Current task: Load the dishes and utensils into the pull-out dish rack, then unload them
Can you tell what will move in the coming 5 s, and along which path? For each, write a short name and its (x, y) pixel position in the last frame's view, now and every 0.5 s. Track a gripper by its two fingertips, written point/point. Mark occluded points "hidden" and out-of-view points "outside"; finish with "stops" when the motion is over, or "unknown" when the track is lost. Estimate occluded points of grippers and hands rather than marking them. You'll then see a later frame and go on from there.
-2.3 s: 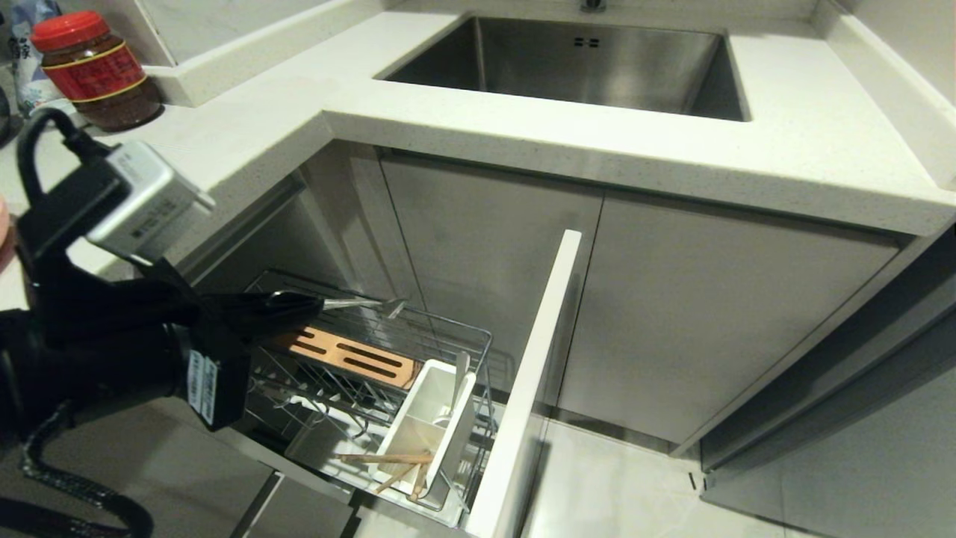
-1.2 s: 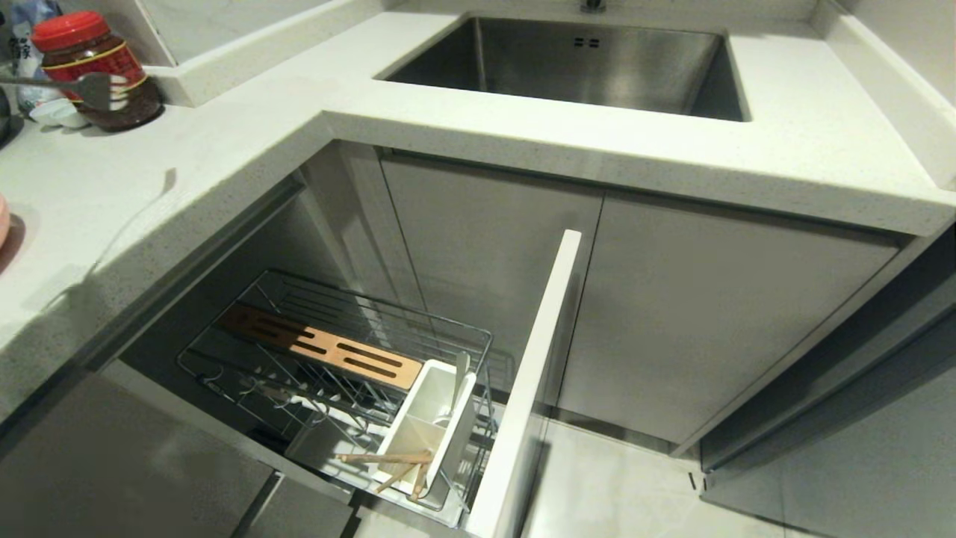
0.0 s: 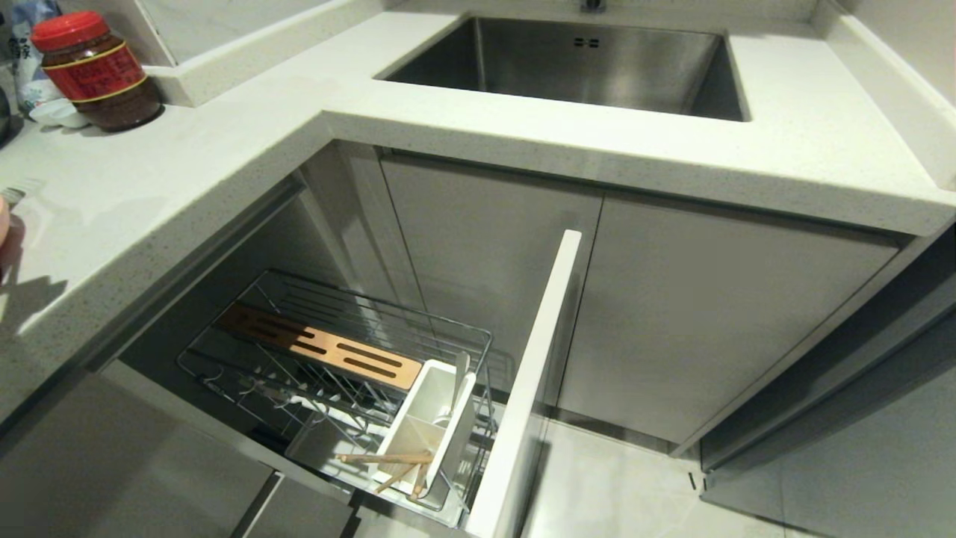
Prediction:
metal fork: (4, 197) (4, 198) (4, 198) (5, 199) (41, 189) (99, 173) (102, 173) hidden hidden (102, 173) (102, 173)
robot's left gripper: outside outside outside outside outside outside outside (107, 112)/(109, 112) (277, 331)/(279, 331) (314, 423)/(349, 430) (325, 454)/(384, 470)

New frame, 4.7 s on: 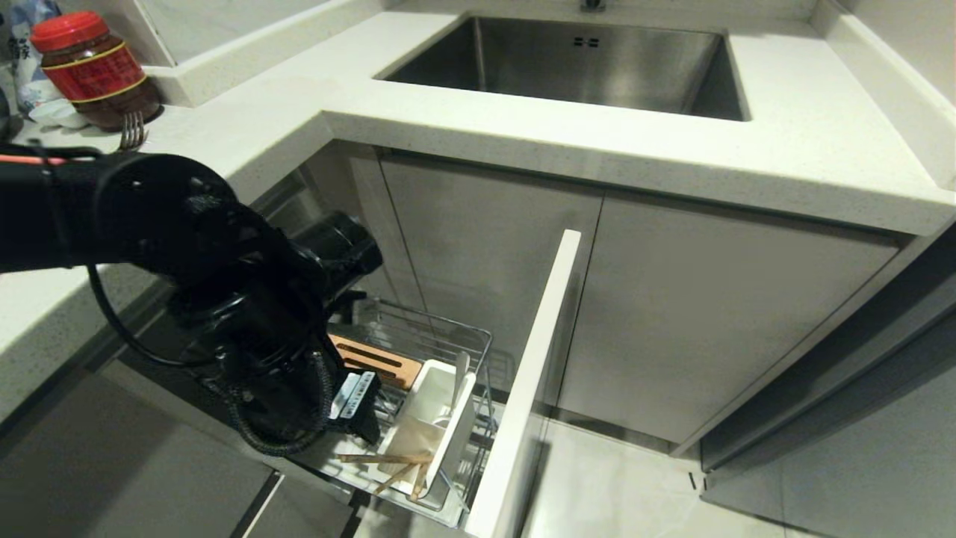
wooden chopsticks: (387, 459) (387, 459) (387, 459) (387, 457) (383, 454) (367, 447) (331, 428) (262, 386) (152, 234) (90, 114) hidden
robot's left gripper: (323, 433)/(371, 443) (318, 465)/(381, 485) (327, 475)/(395, 493) (343, 475)/(384, 487) (362, 477)/(371, 479) (343, 478)/(352, 481) (278, 474)/(288, 479) (181, 463)/(191, 469) (31, 379)/(37, 386) outside outside

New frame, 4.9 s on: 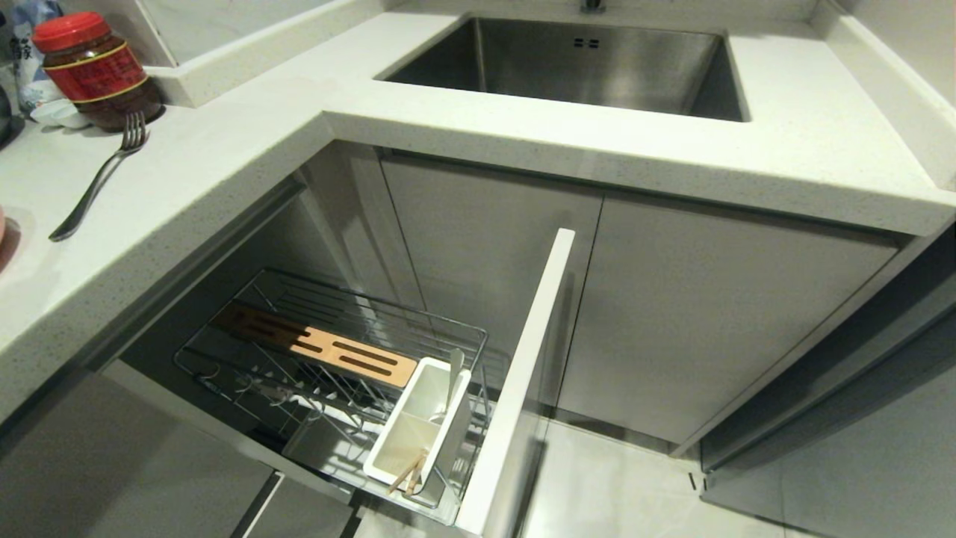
robot's left gripper: outside outside outside outside outside outside outside outside outside outside (424, 222)/(426, 221)

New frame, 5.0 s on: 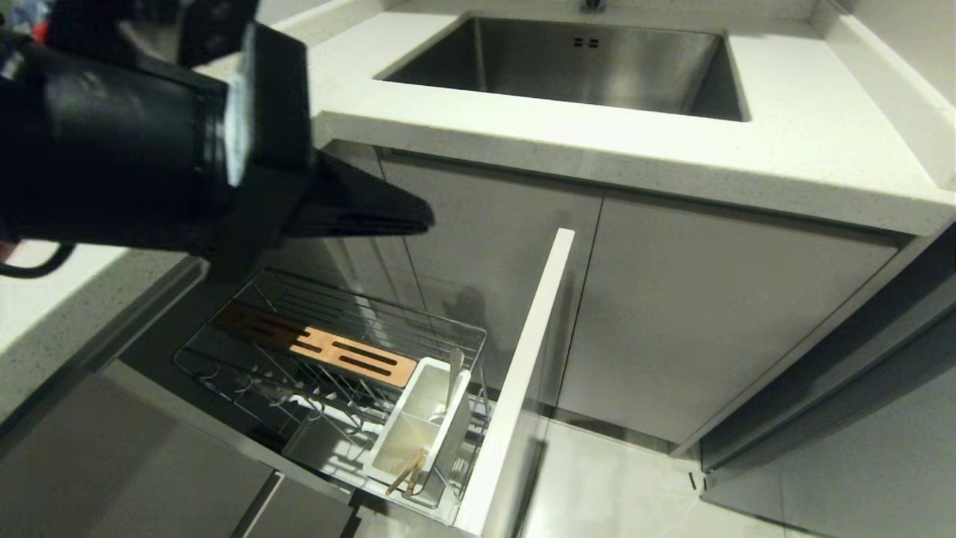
pull-out dish rack drawer: (391, 389) (391, 389) (385, 387) (354, 379) (312, 363) (281, 342) (272, 335) stops
robot's left gripper: (424, 222)/(426, 221) (550, 380)/(551, 380) (552, 415)/(554, 415) (480, 347)/(482, 347) (380, 304)/(382, 304) (320, 287)/(321, 287) (311, 279)/(312, 280) (238, 218)/(240, 218) outside outside outside

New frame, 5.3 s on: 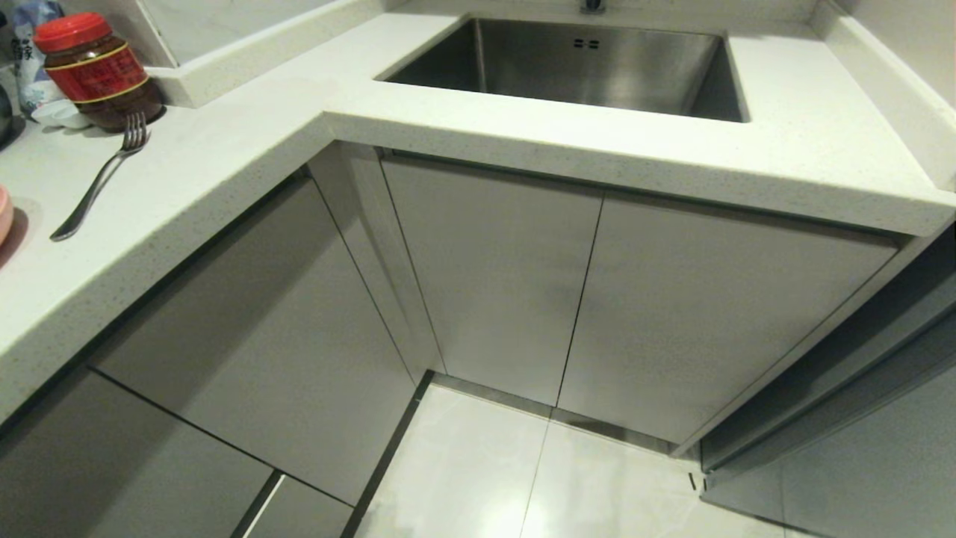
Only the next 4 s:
metal fork: (102, 173) (105, 175) (155, 194) (201, 217) (239, 238) (260, 254) (278, 267) stops
wooden chopsticks: hidden hidden hidden (16, 306) (48, 308) (87, 312) (119, 315) stops
pull-out dish rack drawer: (269, 333) (270, 334) (293, 351) (313, 376) (331, 398) (340, 410) (348, 420) stops

